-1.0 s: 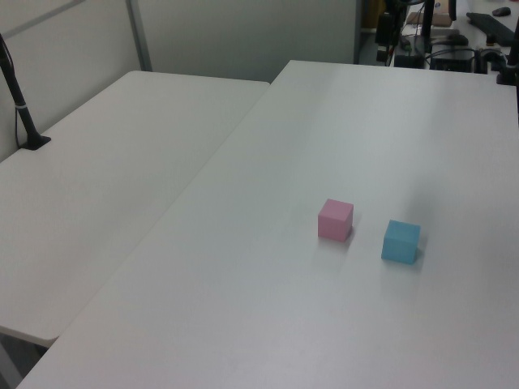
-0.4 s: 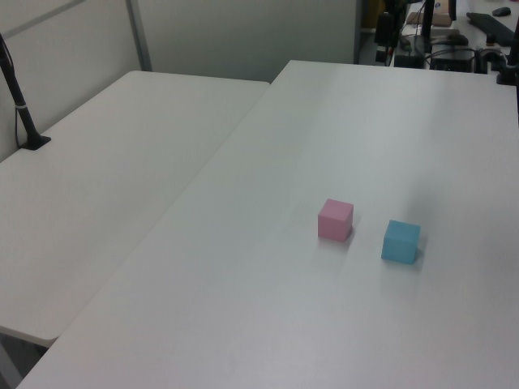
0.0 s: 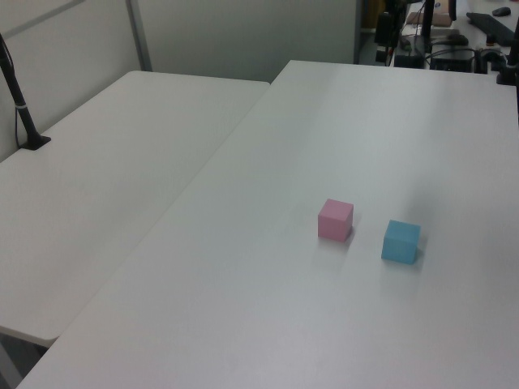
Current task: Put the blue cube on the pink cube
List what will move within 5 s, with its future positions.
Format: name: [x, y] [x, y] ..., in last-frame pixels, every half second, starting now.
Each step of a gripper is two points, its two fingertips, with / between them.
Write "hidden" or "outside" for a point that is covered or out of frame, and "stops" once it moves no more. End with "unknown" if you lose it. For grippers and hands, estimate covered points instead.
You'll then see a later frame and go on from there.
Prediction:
blue cube: [401, 241] [401, 241] [401, 241] [401, 241] [401, 241] [401, 241] [401, 241] [398, 240] [376, 222] [338, 180] [336, 187]
gripper: [393, 47]/[382, 61] [390, 65]/[382, 80] [394, 117]/[393, 137] [405, 170]/[405, 193] [407, 207]/[401, 234] [406, 217]/[401, 242] [405, 228]/[400, 248] [403, 228]/[397, 248] [378, 207]/[372, 220] [342, 167]/[335, 177] [339, 176]/[334, 187]

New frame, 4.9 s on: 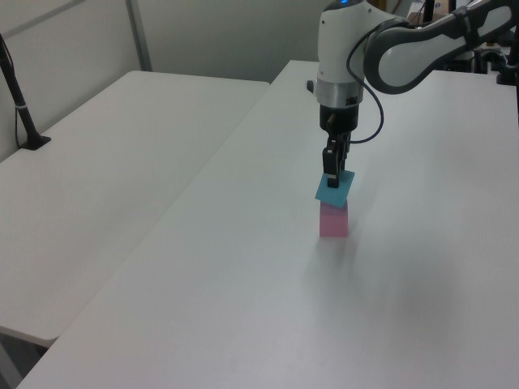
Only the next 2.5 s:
gripper: [339, 175]/[334, 186] [340, 174]/[339, 186] [343, 173]/[341, 190] [342, 162]/[335, 183] [356, 129]/[347, 149] [397, 59]/[383, 77]

